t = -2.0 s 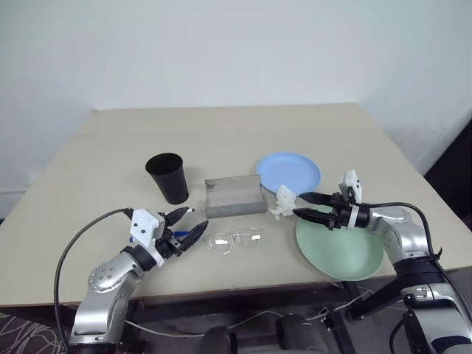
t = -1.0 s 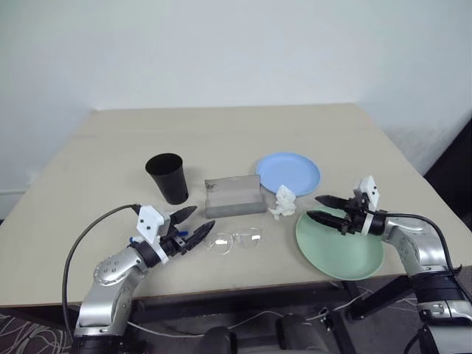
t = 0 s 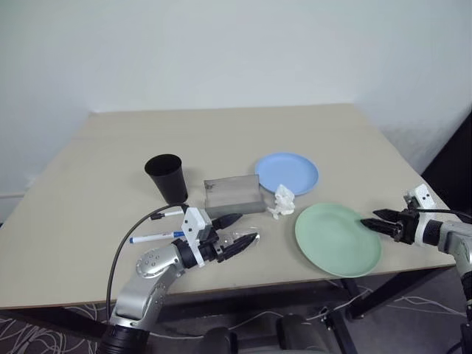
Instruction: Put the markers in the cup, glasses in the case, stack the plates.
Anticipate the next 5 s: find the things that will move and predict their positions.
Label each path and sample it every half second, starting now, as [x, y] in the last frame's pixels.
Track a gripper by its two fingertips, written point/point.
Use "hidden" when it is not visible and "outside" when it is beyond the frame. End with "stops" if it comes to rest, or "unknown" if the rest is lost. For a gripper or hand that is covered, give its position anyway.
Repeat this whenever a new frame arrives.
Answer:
green plate: [339, 240] [339, 240] [339, 244] [311, 183] [299, 178] [287, 172] stops
crumpled white tissue: [284, 203] [284, 203] [284, 203] [284, 203] [281, 203] [278, 204] [277, 204] [277, 204] [277, 203] [276, 181] [277, 155]
left gripper: [243, 215]/[257, 233] [243, 215]/[258, 234] [241, 218]/[256, 237] [240, 217]/[256, 236] [239, 217]/[255, 236] [238, 217]/[253, 235] [228, 212]/[243, 230] stops
right gripper: [372, 212]/[360, 221] [365, 217]/[354, 225] [361, 220]/[356, 222] [340, 156]/[335, 159] [329, 152]/[322, 155] [317, 147]/[310, 151] [299, 184]/[290, 203] [280, 197]/[272, 222] [280, 201]/[275, 210] [279, 173]/[274, 177] [281, 147]/[275, 151]

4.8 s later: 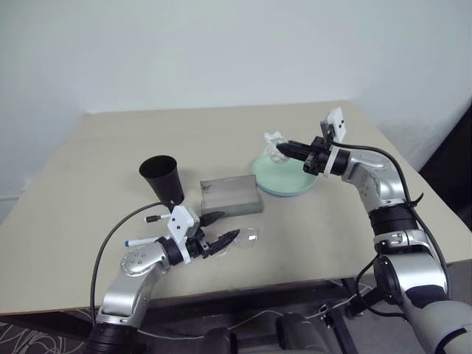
crumpled white tissue: [277, 147] [277, 172] [277, 181] stops
clear eyeglasses: [232, 240] [232, 240] [232, 240] [232, 240] [232, 240] [232, 239] [232, 239] [232, 239] [232, 239] [233, 239] [236, 228]
left gripper: [225, 212]/[240, 229] [225, 212]/[241, 229] [222, 211]/[235, 230] [221, 221]/[226, 243] [230, 222]/[229, 244] [234, 231]/[232, 243] [238, 230]/[237, 240] [239, 228]/[237, 237] [233, 231]/[233, 242] [234, 233]/[234, 238] [237, 221]/[236, 224]
right gripper: [280, 144]/[276, 146] [283, 152]/[274, 160] [278, 174]/[272, 188] [269, 195]/[266, 212] [266, 203]/[262, 221] [267, 202]/[262, 219] stops

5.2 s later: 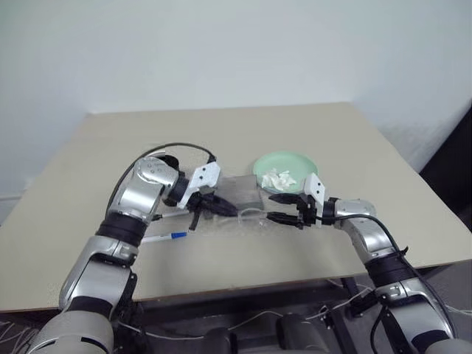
clear eyeglasses: [237, 220] [229, 195] [236, 196] [235, 198] [235, 198] [237, 199] hidden hidden hidden hidden hidden
gray glasses case: [230, 198] [232, 198] [235, 197] [235, 197] [235, 197] [237, 198] [236, 206] stops
blue-capped marker: [156, 239] [156, 239] [160, 236] [160, 236] [160, 236] [160, 236] [160, 236] [158, 237] [161, 236] [163, 235] [172, 231]
left gripper: [238, 212]/[237, 215] [229, 185]/[228, 188] [232, 188]/[230, 192] [234, 182]/[234, 193] [230, 163]/[229, 169] [232, 173]/[230, 178] [226, 197]/[225, 201] [190, 212]/[187, 223] [174, 226]/[166, 249] [173, 229]/[167, 250] [179, 227]/[177, 235]

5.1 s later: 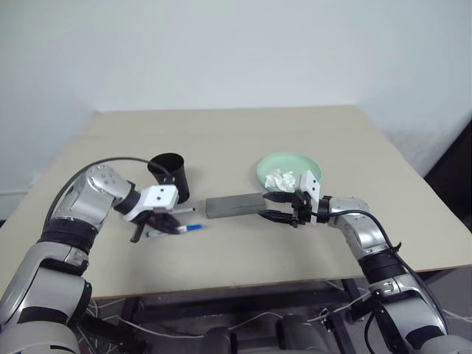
blue-capped marker: [174, 230] [191, 133] [167, 142] [172, 176] stops
black-capped marker: [172, 213] [170, 214] [172, 213] [171, 213] [167, 214] [167, 214] [167, 214] [168, 216] [173, 213] [185, 171] [166, 109]
left gripper: [181, 226]/[179, 232] [195, 130]/[197, 133] [164, 132]/[172, 135] [160, 139]/[175, 147] [163, 148]/[175, 169] [155, 190]/[159, 212] [152, 204]/[156, 224] [155, 214]/[156, 227] [162, 217]/[161, 221] [178, 182]/[178, 185] [164, 127]/[168, 130]

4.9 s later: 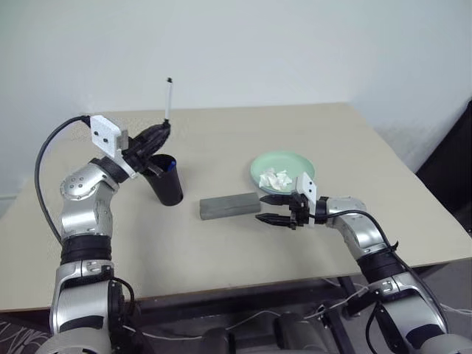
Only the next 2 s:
black-capped marker: [168, 104] [156, 128] [159, 128] hidden hidden
left gripper: [167, 123]/[170, 125] [155, 144]/[159, 146] [159, 143]/[163, 145] [155, 142]/[174, 151] [146, 132]/[170, 143]

